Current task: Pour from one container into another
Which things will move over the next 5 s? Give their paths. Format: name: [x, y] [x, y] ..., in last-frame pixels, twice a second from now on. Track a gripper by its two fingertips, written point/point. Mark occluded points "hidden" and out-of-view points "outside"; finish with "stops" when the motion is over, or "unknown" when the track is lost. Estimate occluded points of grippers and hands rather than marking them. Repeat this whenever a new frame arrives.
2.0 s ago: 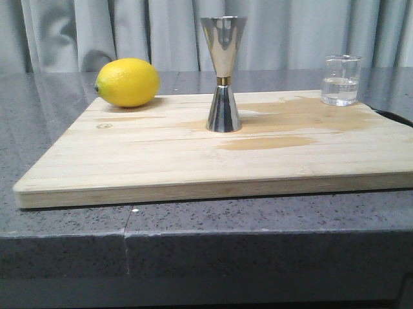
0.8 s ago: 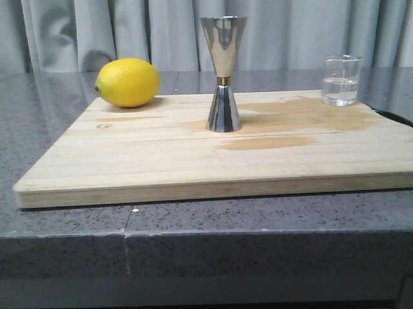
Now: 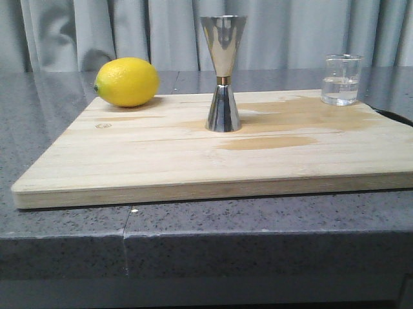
robot's left gripper: outside outside outside [175, 15]/[199, 11] [190, 91]/[215, 100] [198, 91]/[223, 100] [213, 97]/[237, 104] [224, 85]/[249, 91] [236, 90]/[260, 95] [237, 87]/[260, 91] [241, 89]/[254, 90]

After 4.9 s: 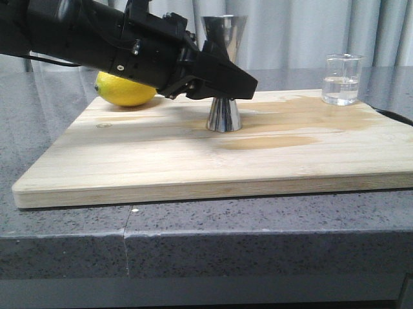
steel double-cone jigger: [224, 73] [232, 62] [239, 51] [237, 26] [233, 16] [231, 18] [230, 19] [230, 19] [230, 21] [233, 30] [242, 40]
small clear glass beaker: [341, 80] [341, 80] [341, 80] [341, 80] [341, 80] [341, 80] [341, 80] [341, 80] [344, 70] [345, 33] hidden
robot's left gripper: [240, 88]/[256, 90] [245, 88]/[252, 88] [266, 73]/[272, 72] outside outside outside outside outside outside [263, 8]/[269, 6] [273, 40]/[278, 38]
robot's right gripper: outside outside outside outside [369, 71]/[408, 73] [353, 84]/[390, 81] [338, 78]/[373, 75] [330, 85]/[363, 82] [333, 86]/[357, 83] [342, 13]/[366, 5] outside

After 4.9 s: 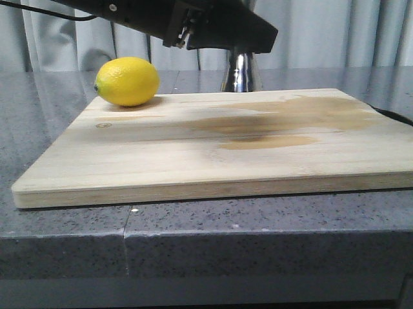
steel double-cone jigger: [241, 40] [245, 41] [247, 42] [250, 42] [253, 42] [259, 45] stops
robot's left gripper: [270, 42]/[276, 40] [279, 40]/[283, 38] [280, 41]/[284, 39] [280, 41]/[284, 39] [294, 39]/[299, 37] [297, 41]/[302, 39] stops

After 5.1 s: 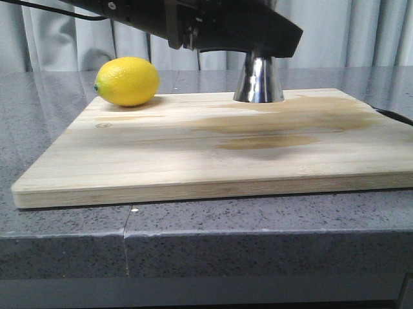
steel double-cone jigger: [259, 46] [259, 46] [259, 46] [258, 47] [257, 49] [256, 50] [256, 50] [249, 49] [237, 47] [183, 42] [163, 47]
small clear glass beaker: hidden hidden hidden [314, 2] [308, 36] [302, 70] [302, 78] stops
robot's left gripper: [296, 43]/[300, 41] [296, 43]/[300, 41] [296, 43]/[300, 41] [294, 45]/[298, 43] [293, 48]/[297, 47] [291, 52]/[295, 51] [291, 52]/[295, 51] [291, 52]/[295, 51] [281, 51]/[285, 50] [207, 38]/[208, 38] [188, 56]/[188, 57]
robot's right gripper: outside outside outside outside [306, 46]/[324, 40] [298, 81]/[315, 76] [295, 86]/[312, 80] [293, 84]/[321, 77] outside outside outside

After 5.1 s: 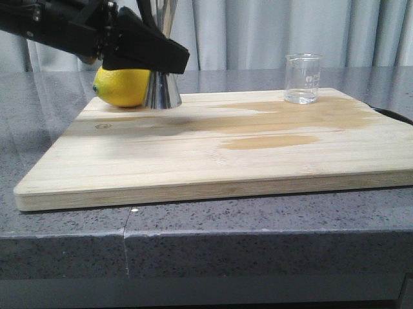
steel double-cone jigger: [161, 49] [159, 57] [160, 66] [161, 75] [160, 77] stops
robot's left gripper: [187, 61]/[187, 62] [185, 73]/[185, 75] [183, 84]/[183, 87] [189, 94]/[189, 96] [188, 95]/[189, 99] [182, 95]/[183, 100] [156, 85]/[156, 89] [131, 59]/[128, 62] outside outside outside

